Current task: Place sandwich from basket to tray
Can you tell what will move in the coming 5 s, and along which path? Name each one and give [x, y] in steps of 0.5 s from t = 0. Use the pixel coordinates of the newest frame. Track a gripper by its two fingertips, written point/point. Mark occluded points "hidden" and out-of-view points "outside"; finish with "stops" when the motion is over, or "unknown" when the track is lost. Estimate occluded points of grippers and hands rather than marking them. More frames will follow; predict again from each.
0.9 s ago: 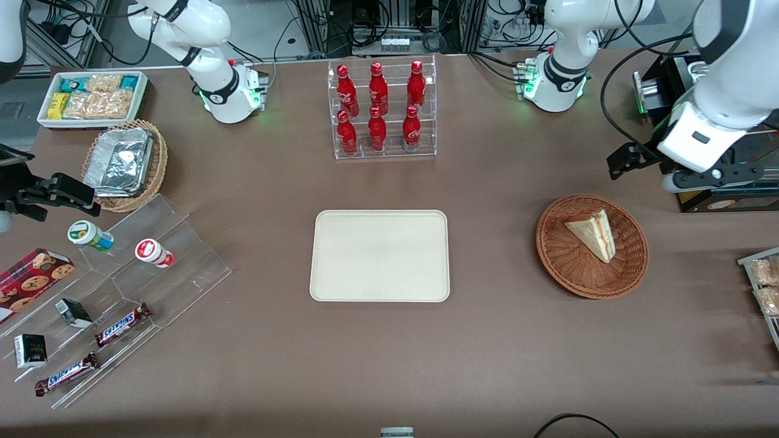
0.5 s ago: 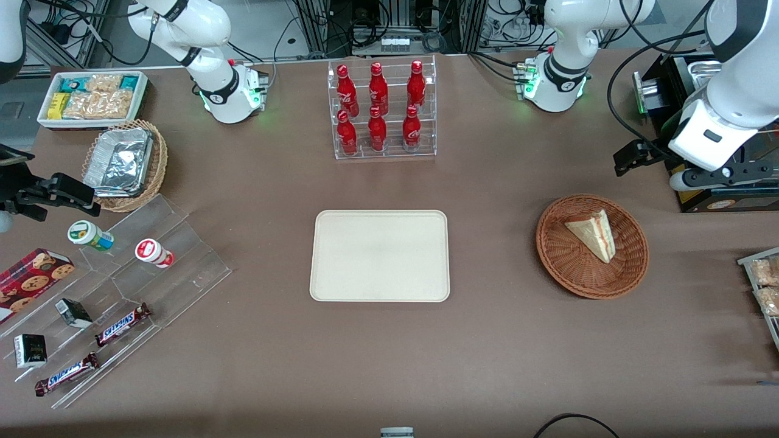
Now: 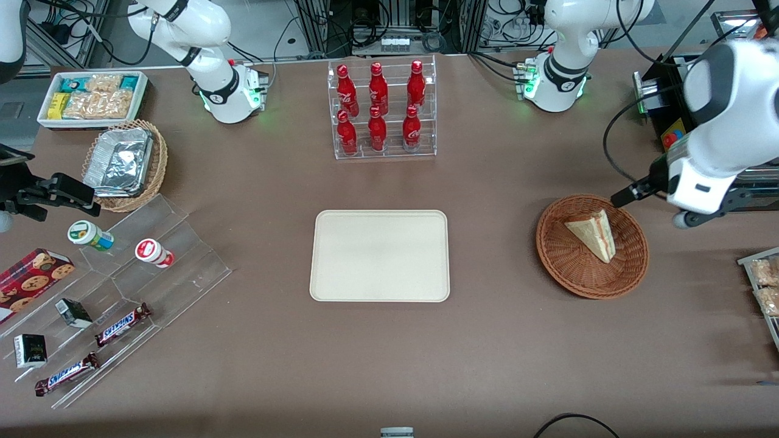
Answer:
triangular sandwich: [593, 234] [593, 234] [593, 234] [593, 234] [594, 234] [585, 234] [549, 227] [501, 227] [439, 240] [419, 250] [416, 253]
gripper: [616, 202]/[652, 186] [599, 221]/[625, 201] [589, 223]/[612, 203] [583, 228]/[606, 209] [588, 228]/[603, 217] [594, 225]/[601, 219] [576, 210]/[581, 207] [495, 206]/[501, 204] [430, 219]/[435, 218] [417, 233]/[423, 233] [415, 239]/[421, 238]

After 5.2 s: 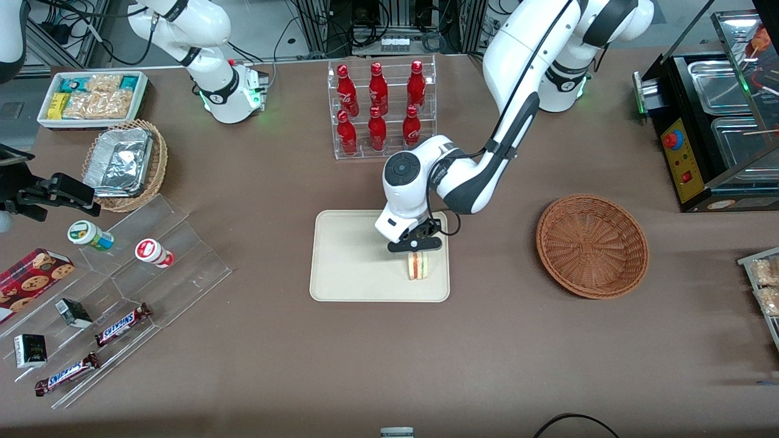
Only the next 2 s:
gripper: [415, 240]/[420, 240] [405, 247]/[432, 243] [453, 240]/[493, 226] [528, 220]/[573, 207] [602, 180]/[648, 174]

